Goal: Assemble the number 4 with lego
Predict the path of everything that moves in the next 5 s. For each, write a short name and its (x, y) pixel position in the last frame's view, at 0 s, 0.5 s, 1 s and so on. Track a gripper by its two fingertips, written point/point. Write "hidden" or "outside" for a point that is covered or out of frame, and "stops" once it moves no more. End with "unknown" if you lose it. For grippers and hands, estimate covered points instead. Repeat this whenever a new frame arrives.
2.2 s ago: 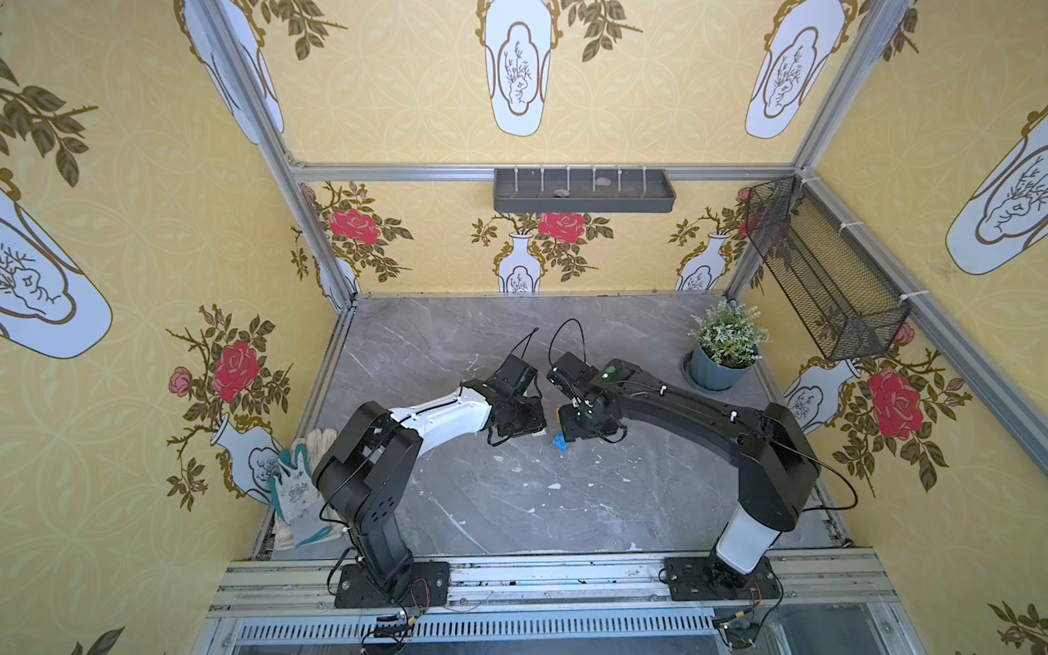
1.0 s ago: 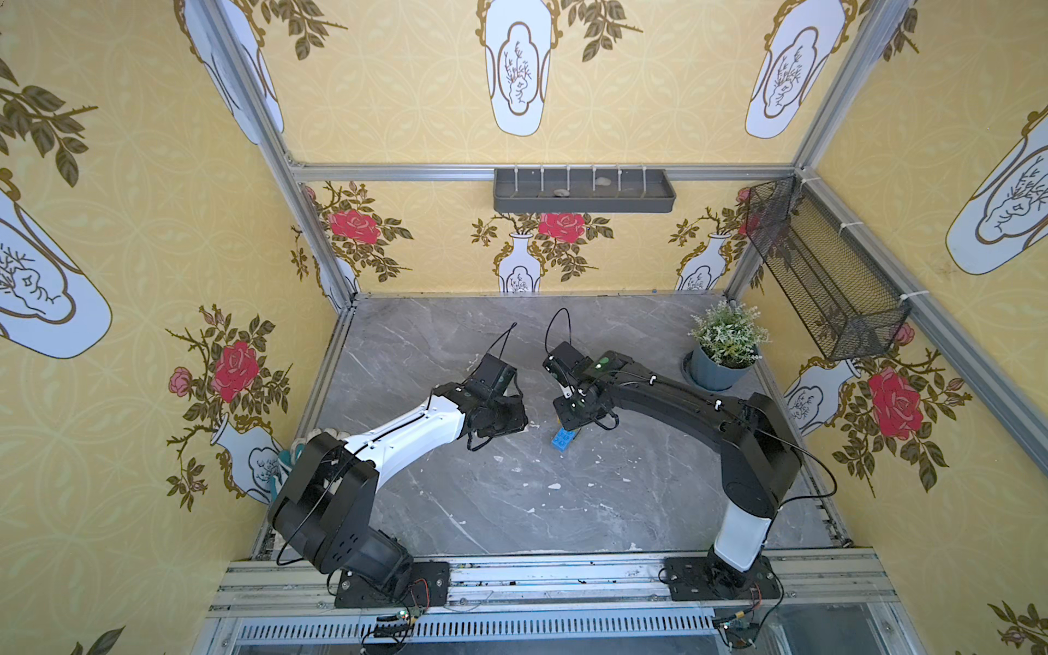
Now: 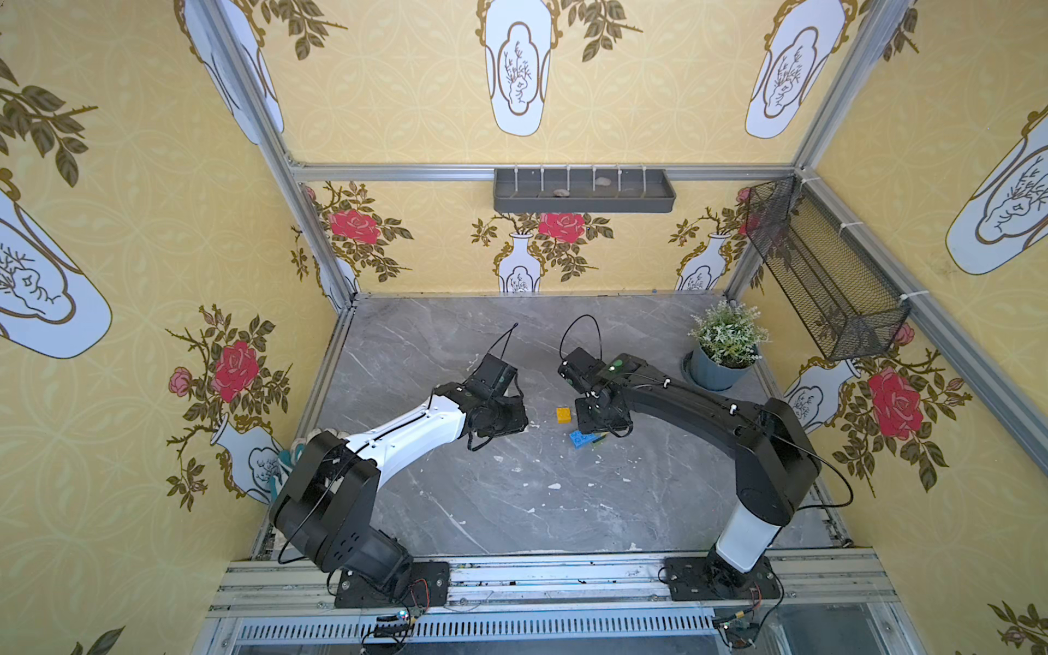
white lego brick: (524, 424) (524, 424) (525, 424) (529, 423) (536, 421) (560, 419) (561, 421) (566, 421) (570, 431) stops
robot's left gripper: (515, 425)/(526, 422) (516, 423)/(526, 421) (516, 421)/(527, 419) (516, 422)/(527, 420) (530, 414)/(540, 412) (552, 414)/(563, 414) (553, 415)/(564, 415) (561, 416)/(572, 416) (572, 424)/(584, 425) (562, 433)/(574, 431) (565, 428)/(576, 426)
robot's right gripper: (588, 425)/(608, 423) (585, 422)/(609, 419) (590, 420)/(605, 418) (590, 423)/(614, 422) (599, 407)/(622, 408) (606, 412)/(620, 414) (605, 418)/(617, 419) (602, 418)/(611, 419) stops

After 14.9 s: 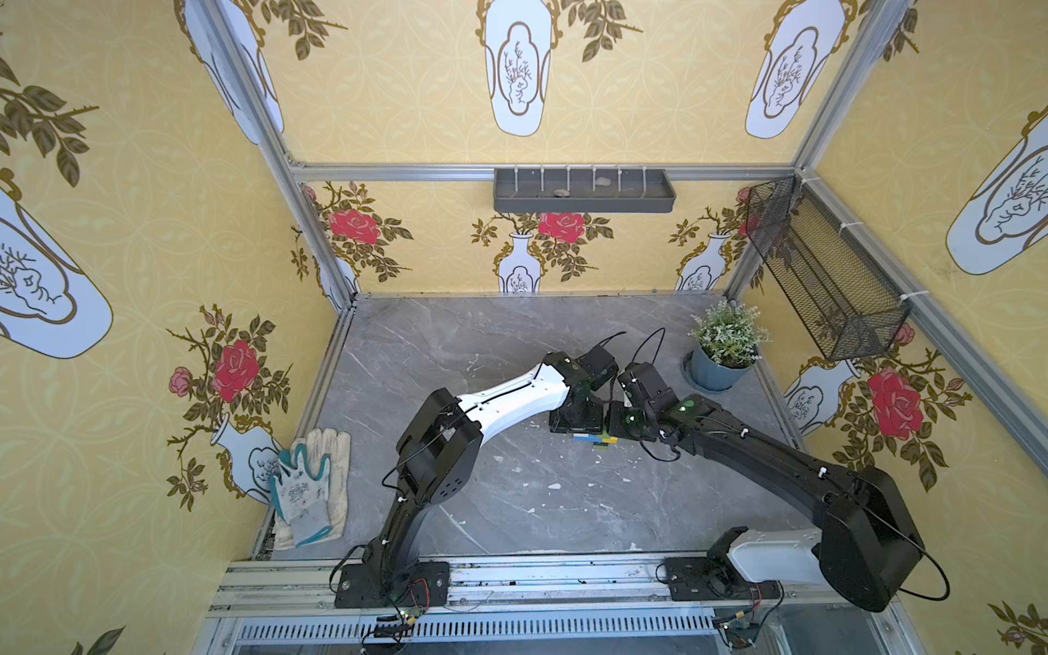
robot's left gripper: (568, 430)/(595, 431) (539, 397)/(573, 395) (543, 409)/(570, 407) (549, 413)/(570, 411) (552, 412)/(574, 409) (554, 415)/(566, 414) (540, 419)/(561, 418) (546, 417)/(556, 416) (551, 398)/(563, 397) (572, 411)/(584, 411) (575, 418)/(587, 419)

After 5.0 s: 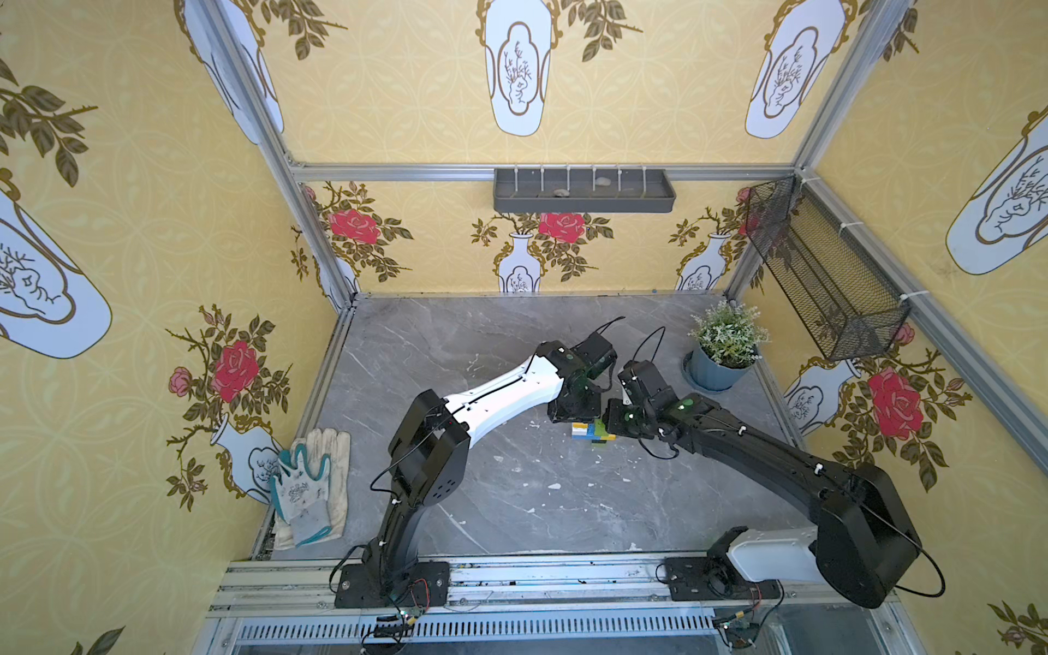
robot's left gripper: (575, 418)/(587, 419) (575, 419)/(586, 419) (574, 422)/(586, 422) (575, 422)/(587, 422) (566, 403)/(596, 404) (535, 388)/(567, 388) (527, 384)/(558, 383) (529, 385)/(559, 384) (535, 412)/(560, 406) (548, 412)/(568, 404) (542, 419)/(561, 409)

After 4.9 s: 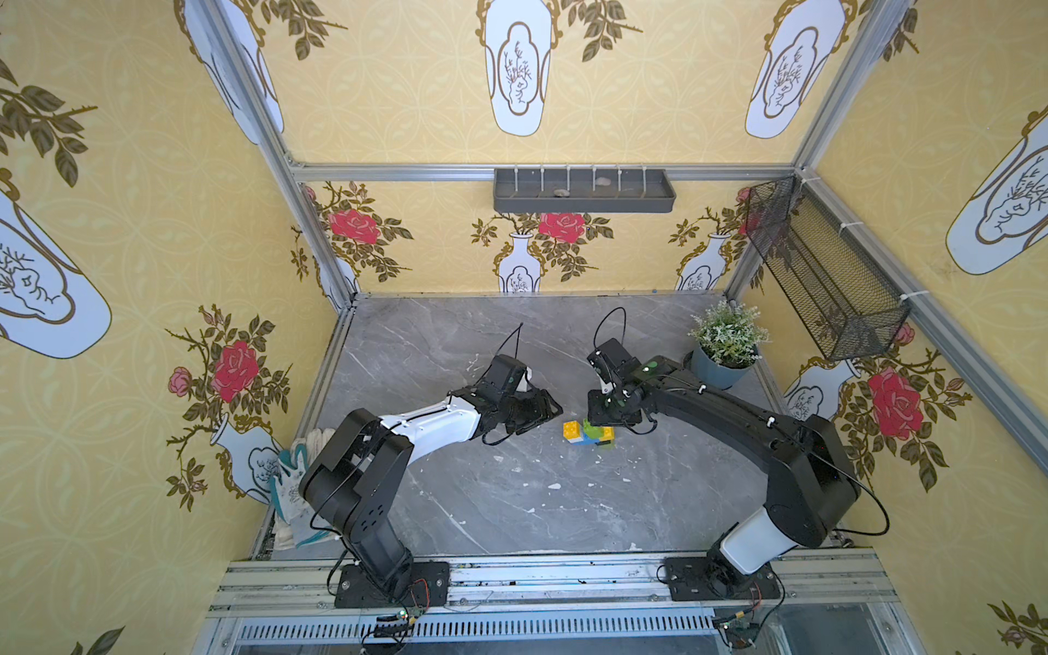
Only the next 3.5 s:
robot's left gripper: (543, 419)/(562, 410) (539, 410)/(559, 401) (517, 338)/(541, 344) (383, 363)/(433, 357) (348, 417)/(392, 403) (366, 404)/(410, 396) stops
robot's right gripper: (589, 418)/(608, 418) (577, 405)/(599, 404) (621, 366)/(664, 369) (674, 387)/(719, 401) (736, 420)/(776, 447) (706, 399)/(744, 414) stops

